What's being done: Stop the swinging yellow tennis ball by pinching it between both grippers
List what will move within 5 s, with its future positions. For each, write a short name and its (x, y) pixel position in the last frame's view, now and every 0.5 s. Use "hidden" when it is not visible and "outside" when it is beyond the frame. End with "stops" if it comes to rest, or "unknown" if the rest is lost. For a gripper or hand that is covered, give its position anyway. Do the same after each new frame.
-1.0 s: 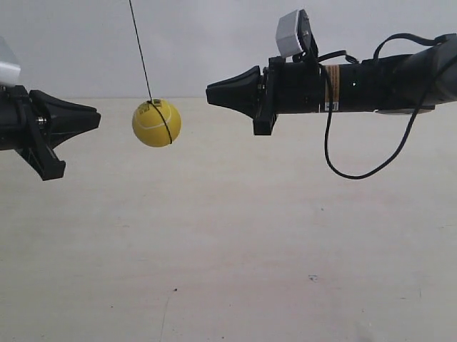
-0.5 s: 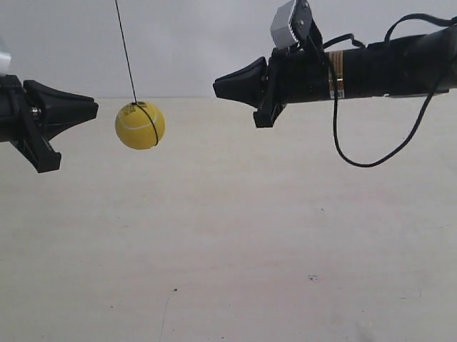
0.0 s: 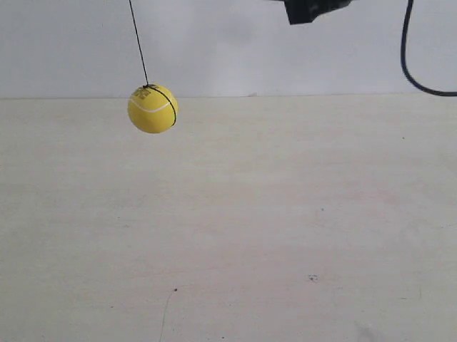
yellow tennis ball: (153, 109) (143, 106) (143, 114) (144, 114) (146, 118) (147, 123) (134, 112) (132, 125) (141, 128) (134, 122) (146, 134)

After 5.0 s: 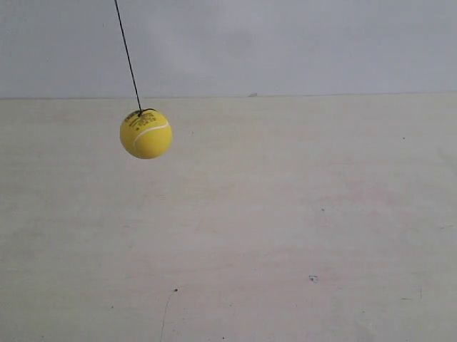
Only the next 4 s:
yellow tennis ball: (146, 134) (134, 120) (145, 146) (144, 145) (144, 144) (143, 139) (143, 131) (142, 145) (150, 151)

